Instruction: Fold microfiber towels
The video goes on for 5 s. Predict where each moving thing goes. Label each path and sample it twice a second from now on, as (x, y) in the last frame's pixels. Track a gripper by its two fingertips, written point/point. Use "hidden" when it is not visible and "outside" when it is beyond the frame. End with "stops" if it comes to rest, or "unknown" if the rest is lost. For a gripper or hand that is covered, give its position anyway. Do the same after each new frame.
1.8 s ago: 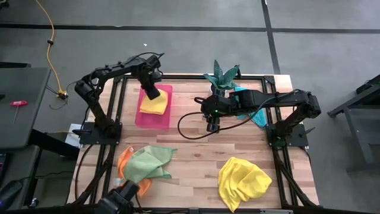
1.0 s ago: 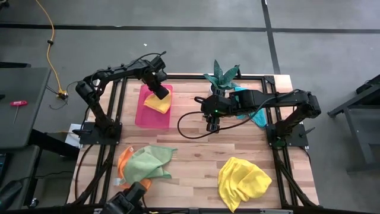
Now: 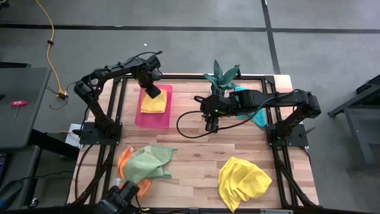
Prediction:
robot's left gripper: (148, 90)/(150, 92) (156, 86)/(159, 90) (160, 103)/(160, 103) (159, 105)/(159, 105) (164, 107)/(164, 107) (160, 111)/(160, 111) (162, 100)/(162, 100) (161, 86)/(161, 86) (164, 105)/(164, 105) stops
robot's right gripper: (202, 116)/(204, 108) (202, 116)/(204, 108) (202, 116)/(204, 108) (202, 116)/(204, 108) (202, 116)/(204, 108) (202, 116)/(204, 108) (203, 114)/(205, 106) (216, 109)/(218, 102) (220, 113)/(223, 107) (219, 112)/(222, 106) (231, 110)/(236, 106)

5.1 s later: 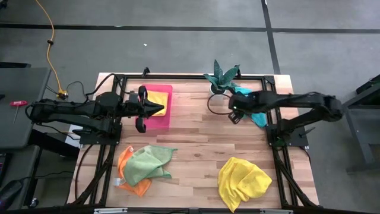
turquoise towel: (249, 107) (249, 107) (249, 107) (248, 108) (236, 118) (221, 123) (215, 126) (211, 127) stops
robot's left gripper: (164, 107)/(164, 107) (164, 106)/(164, 106) (164, 104)/(164, 104) (164, 104)/(164, 104) (165, 104)/(165, 104) (176, 112)/(176, 114) (192, 121)/(193, 128) (196, 112)/(199, 120) (192, 106)/(196, 114) (189, 103)/(194, 111) (195, 108)/(198, 112)
robot's right gripper: (236, 111)/(242, 106) (240, 113)/(242, 107) (240, 110)/(241, 104) (238, 111)/(238, 111) (229, 114)/(229, 114) (216, 105)/(216, 105) (207, 110)/(207, 110) (199, 113)/(199, 113) stops

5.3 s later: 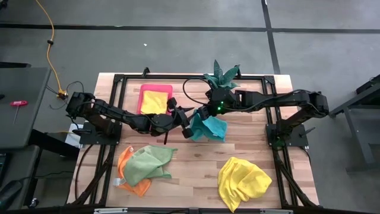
turquoise towel: (208, 126) (208, 126) (206, 126) (204, 126) (204, 127) (204, 127) (204, 127) (204, 127) (204, 120) (206, 111) (212, 114)
robot's left gripper: (195, 108)/(197, 112) (195, 109)/(195, 109) (190, 109)/(190, 109) (190, 112)/(190, 112) (190, 113)/(190, 113) (189, 113)/(189, 113) (189, 113)/(189, 113) (189, 113)/(189, 113) (182, 95)/(182, 95) (180, 98)/(180, 98) (179, 100)/(179, 100)
robot's right gripper: (197, 112)/(197, 112) (197, 112)/(197, 112) (207, 111)/(208, 109) (224, 137)/(227, 130) (223, 136)/(225, 130) (220, 138)/(222, 131) (224, 134)/(225, 130) (227, 129)/(227, 129) (225, 119)/(225, 119) (240, 102)/(240, 102) (248, 108)/(248, 108)

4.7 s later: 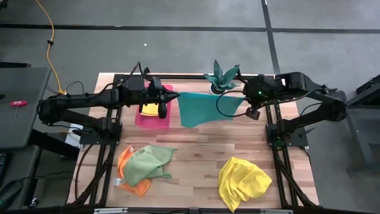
turquoise towel: (208, 108) (215, 118) (217, 150) (217, 139) (217, 132) (217, 125) (215, 122) (216, 128) stops
robot's left gripper: (180, 94)/(180, 94) (180, 113)/(180, 113) (184, 131)/(184, 131) (189, 121)/(189, 121) (191, 116)/(191, 116) (190, 101)/(190, 101) (191, 101)/(191, 101) (192, 121)/(192, 121) (189, 122)/(189, 122) (188, 124)/(188, 124) (188, 126)/(188, 126)
robot's right gripper: (245, 99)/(245, 99) (249, 120)/(249, 120) (256, 135)/(256, 135) (253, 125)/(253, 125) (250, 122)/(250, 122) (248, 111)/(248, 111) (249, 106)/(249, 106) (248, 122)/(248, 122) (246, 130)/(246, 130) (244, 133)/(244, 133) (244, 133)/(244, 133)

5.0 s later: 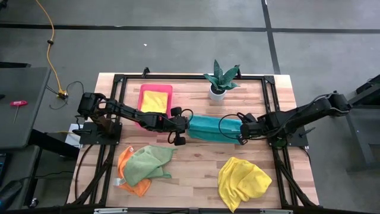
robot's left gripper: (188, 126)/(188, 126) (187, 126)/(187, 129) (190, 123)/(190, 127) (192, 123)/(192, 123) (192, 133)/(192, 133) (186, 145)/(186, 145) (193, 132)/(193, 132) (192, 134)/(192, 134) (189, 131)/(189, 131) (184, 122)/(184, 122) (171, 114)/(171, 114)
robot's right gripper: (244, 133)/(244, 133) (242, 135)/(246, 132) (243, 135)/(246, 132) (240, 136)/(240, 136) (240, 136)/(240, 136) (239, 135)/(239, 135) (237, 133)/(237, 133) (237, 132)/(237, 132) (241, 133)/(242, 132) (236, 131)/(243, 131) (234, 132)/(241, 133)

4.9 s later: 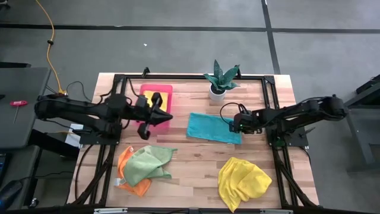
turquoise towel: (214, 128) (215, 128) (224, 128) (224, 126) (224, 125) (223, 125) (222, 125) stops
robot's left gripper: (173, 117)/(173, 117) (167, 109)/(167, 109) (163, 100)/(163, 100) (164, 101)/(164, 101) (165, 101)/(165, 101) (166, 103)/(166, 103) stops
robot's right gripper: (234, 132)/(241, 132) (239, 131)/(241, 131) (248, 129)/(248, 129) (250, 118)/(250, 118) (239, 118)/(239, 118) (221, 121)/(221, 121) (213, 123)/(213, 123) (212, 123)/(212, 123) (210, 122)/(215, 122) (225, 121)/(232, 119) (228, 128)/(234, 127)

